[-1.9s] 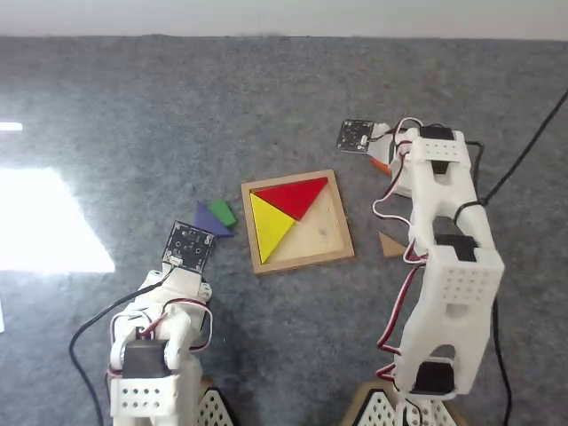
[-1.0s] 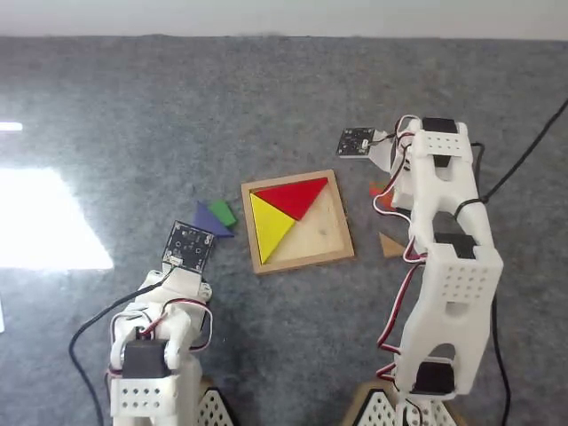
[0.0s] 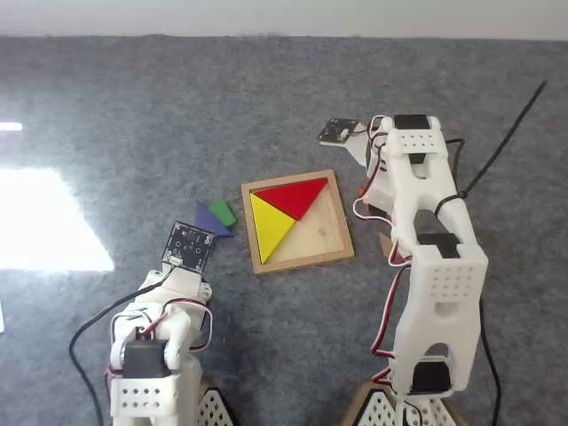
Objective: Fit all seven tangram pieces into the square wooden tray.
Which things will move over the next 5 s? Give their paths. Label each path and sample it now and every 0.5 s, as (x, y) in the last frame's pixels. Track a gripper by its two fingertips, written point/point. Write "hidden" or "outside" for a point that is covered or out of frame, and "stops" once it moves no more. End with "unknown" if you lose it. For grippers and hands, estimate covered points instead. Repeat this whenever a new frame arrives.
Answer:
orange parallelogram: (380, 201) (380, 201) (364, 193) (338, 196) (320, 212) (318, 212) (319, 215) (322, 215) (325, 211) stops
right gripper: (374, 213)/(383, 191) (373, 212)/(383, 192) (355, 199)/(371, 186) (325, 199)/(347, 194) (307, 214)/(330, 212) (305, 211)/(328, 211) (308, 214)/(329, 211) (316, 212)/(332, 208) (335, 198)/(349, 197) (362, 212)/(379, 206) (379, 252)/(396, 239)

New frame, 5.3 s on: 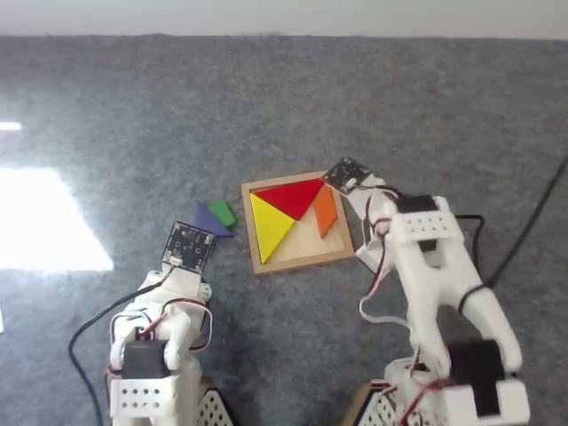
right gripper: (377, 259)/(395, 243) (380, 258)/(397, 241) (379, 249)/(392, 236) (355, 231)/(369, 221) (361, 244)/(376, 231) (381, 256)/(398, 240) (381, 256)/(398, 241) (382, 250)/(396, 237) (377, 237)/(392, 225) (337, 227)/(354, 218) (297, 219)/(317, 212)

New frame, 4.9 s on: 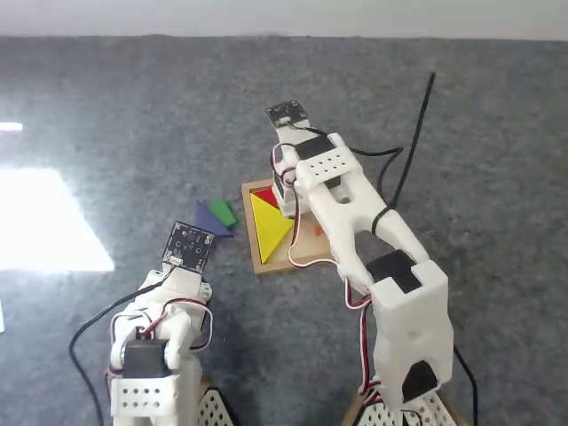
purple triangle: (209, 224) (209, 224) (209, 224) (209, 224) (209, 224) (209, 224) (209, 224) (204, 229) (200, 234) (186, 251) (186, 251)
left gripper: (195, 253)/(185, 250) (195, 253)/(185, 250) (195, 253)/(185, 250) (195, 253)/(185, 250) (201, 254)/(190, 251) (196, 246)/(178, 238) (186, 233)/(156, 218) (199, 229)/(172, 214) (212, 225)/(188, 209) (216, 230)/(189, 209) (231, 241)/(198, 214)
right gripper: (297, 220)/(317, 213) (297, 214)/(317, 209) (296, 209)/(318, 204) (359, 223)/(380, 217) (381, 234)/(402, 230) (403, 234)/(423, 232) (424, 229)/(445, 229) (418, 237)/(440, 233) (411, 246)/(435, 236) stops

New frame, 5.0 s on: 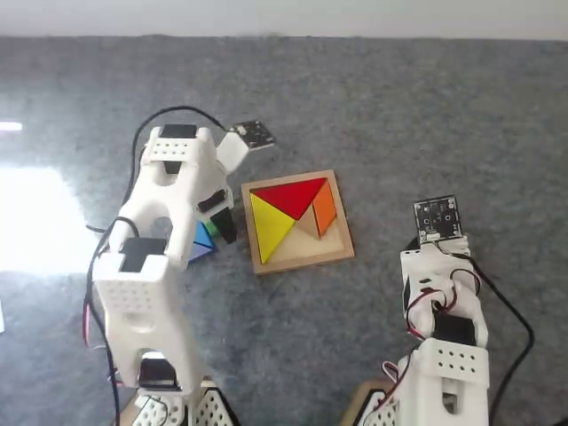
green square: (211, 219) (209, 220) (243, 201) (311, 248) (305, 247) (299, 246) (295, 245) (295, 244) (295, 243) (297, 240) (300, 236)
left gripper: (231, 241)/(198, 214) (224, 237)/(199, 214) (254, 218)/(231, 199) (327, 264)/(301, 242) (321, 263)/(295, 241) (315, 262)/(289, 240) (312, 257)/(286, 235) (314, 249)/(287, 227) (316, 240)/(289, 219) (312, 239)/(286, 218) (304, 244)/(280, 223)

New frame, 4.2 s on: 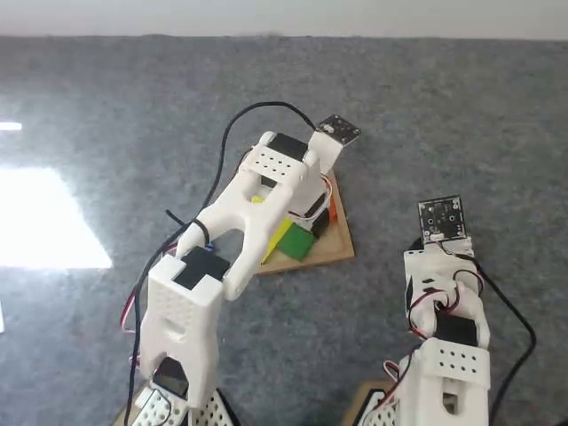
green square: (296, 242) (298, 238) (301, 235) stops
small blue triangle: (199, 234) (199, 234) (199, 234) (199, 234) hidden hidden (199, 234) (202, 236) (218, 239) (233, 241) (233, 241)
left gripper: (317, 236)/(289, 216) (309, 241)/(283, 220) (301, 246)/(277, 225) (289, 246)/(266, 226) (256, 236)/(230, 218) (211, 250)/(183, 233) (214, 244)/(184, 232) (221, 248)/(190, 237) (233, 243)/(205, 233) (245, 241)/(220, 230) (246, 245)/(222, 234)

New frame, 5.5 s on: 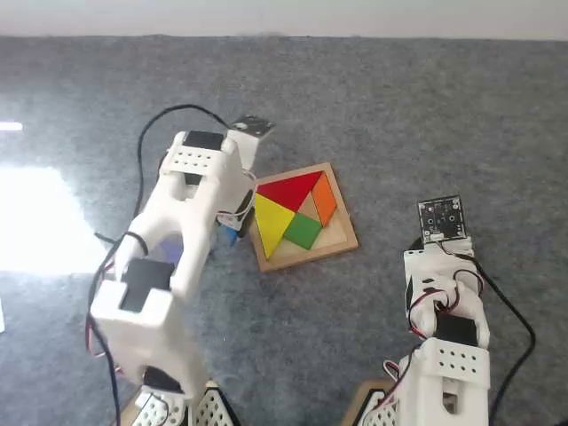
small blue triangle: (230, 231) (284, 248) (287, 256) (286, 253) stops
purple triangle: (181, 253) (181, 253) hidden hidden (185, 253) (185, 253) (185, 253) (185, 253) (185, 253) (190, 254) (193, 255)
left gripper: (240, 236)/(219, 224) (292, 259)/(276, 240) (296, 264)/(281, 243) (290, 257)/(278, 237) (285, 250)/(275, 230) (278, 245)/(268, 225) (214, 238)/(195, 220) (197, 247)/(167, 239) (211, 244)/(172, 250) (212, 250)/(176, 253) (204, 241)/(181, 237)

